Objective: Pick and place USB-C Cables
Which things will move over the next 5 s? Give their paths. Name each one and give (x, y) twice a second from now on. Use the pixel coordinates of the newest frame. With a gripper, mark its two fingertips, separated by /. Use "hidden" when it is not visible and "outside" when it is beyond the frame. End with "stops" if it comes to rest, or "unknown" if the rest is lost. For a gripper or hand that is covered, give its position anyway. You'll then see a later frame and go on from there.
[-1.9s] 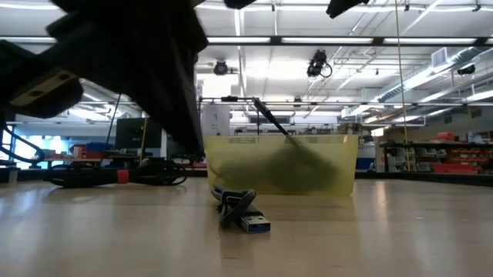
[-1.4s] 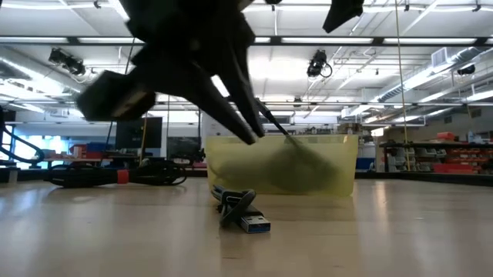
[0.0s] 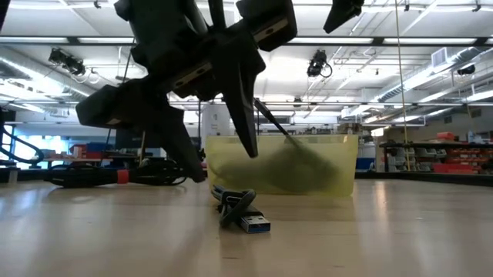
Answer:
short coiled black USB cable with blue plug: (240, 209) (240, 209) (231, 208) hidden hidden (243, 91) (264, 88) (276, 106) (271, 139) (268, 160) (266, 164)
robot's left gripper: (199, 178)/(250, 154) (210, 223)/(263, 201) (218, 223)/(230, 219) (308, 46)/(312, 43) outside (252, 55)/(252, 54) (247, 107)/(246, 106) (284, 93)/(283, 93) (280, 121)/(280, 120) (258, 160)/(258, 160) (263, 161)/(262, 159)

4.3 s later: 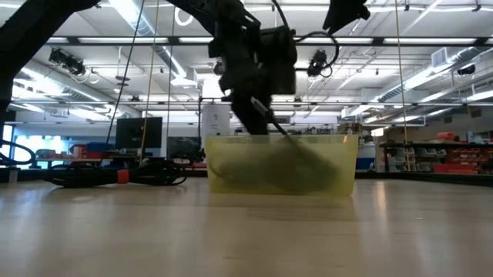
black cable bundle with red strap: (118, 174) (118, 174) (118, 174) (118, 174) (118, 174) (118, 174) (118, 174) (124, 171) (133, 166) (172, 113) (235, 39)
robot's left gripper: (268, 149)/(267, 148) (258, 163)/(258, 162) (274, 126)/(275, 119) (232, 66)/(232, 59) (148, 77)/(153, 74) (114, 133)/(125, 133) (133, 148)/(137, 146) (119, 169)/(123, 168) (110, 186)/(114, 186) (166, 136)/(167, 135) (231, 18)/(232, 16)
robot's right gripper: (324, 29)/(329, 34) (323, 29)/(328, 33) (323, 29)/(328, 33) (331, 36)/(337, 39) (337, 41)/(342, 43) (332, 38)/(337, 41) stops

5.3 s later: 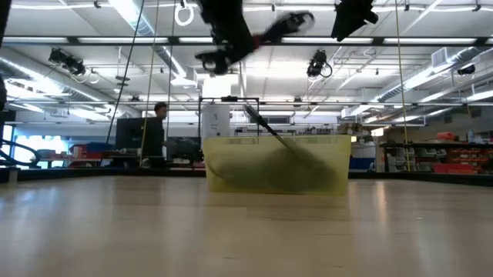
black cable bundle with red strap: (254, 42) (268, 72) (281, 102) (285, 137) (283, 142) stops
robot's left gripper: (250, 48)/(250, 46) (248, 137)/(246, 135) (278, 119)/(278, 118) (271, 148)/(270, 147) (267, 154)/(266, 152) (268, 104)/(272, 87) (215, 52)/(221, 45) (148, 35)/(158, 30) (108, 58)/(116, 58) stops
robot's right gripper: (331, 38)/(337, 41) (332, 38)/(338, 41) (332, 38)/(338, 41) (333, 38)/(339, 41) (333, 39)/(339, 41) (333, 39)/(339, 41) (333, 48)/(338, 52) (290, 95)/(296, 102) (252, 121)/(260, 129) (252, 160)/(266, 167) (243, 167)/(257, 174)

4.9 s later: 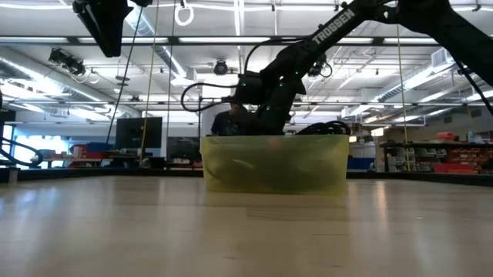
thin knotted black cable: hidden hidden hidden (291, 63) (302, 103) (311, 136) (311, 133) (311, 133) (311, 133) (311, 133) (307, 132)
robot's left gripper: (109, 57)/(117, 57) (110, 57)/(117, 57) (110, 57)/(117, 57) (114, 57)/(122, 57) (115, 57)/(123, 57) (115, 57)/(123, 57) (126, 57)/(135, 54) (197, 40)/(207, 26) (256, 97)/(256, 96) (269, 148)/(269, 148) (260, 154)/(260, 154)
robot's right gripper: (244, 167)/(259, 175) (253, 171)/(254, 171) (283, 85)/(284, 86) (322, 46)/(322, 48) (347, 128)/(346, 129) (345, 134)/(341, 138) (344, 92)/(340, 101) (313, 13)/(316, 25) outside outside outside

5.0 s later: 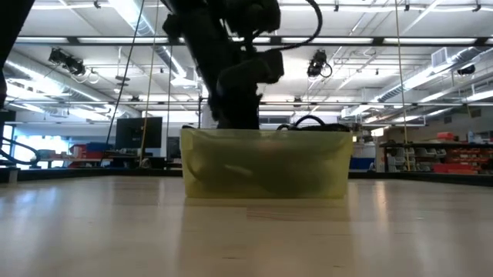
thick looped black cable: hidden hidden hidden hidden hidden hidden (272, 112) (263, 86) (262, 124) (265, 126) (268, 129)
robot's left gripper: (260, 154)/(260, 154) (247, 126)/(247, 126) (257, 112)/(259, 110) (254, 121)/(255, 117) (250, 138)/(250, 136) (250, 146)/(251, 145) (253, 132)/(253, 132) (239, 87)/(239, 87) (237, 132)/(237, 132) (253, 127)/(253, 126) (249, 126)/(251, 121)

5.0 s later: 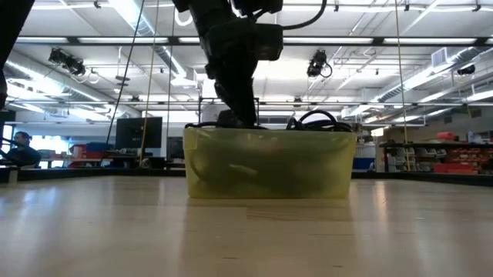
thin knotted black cable: (310, 137) (310, 137) (309, 137) (306, 137) (303, 138) (299, 142) stops
robot's left gripper: (249, 126)/(251, 121) (249, 125)/(252, 122) (244, 137)/(246, 135) (238, 147)/(239, 146) (243, 145)/(244, 145) (244, 146)/(244, 146) (250, 144)/(250, 144) (248, 145)/(248, 145) (249, 143)/(250, 143) (268, 89)/(269, 88) (220, 46)/(220, 46)

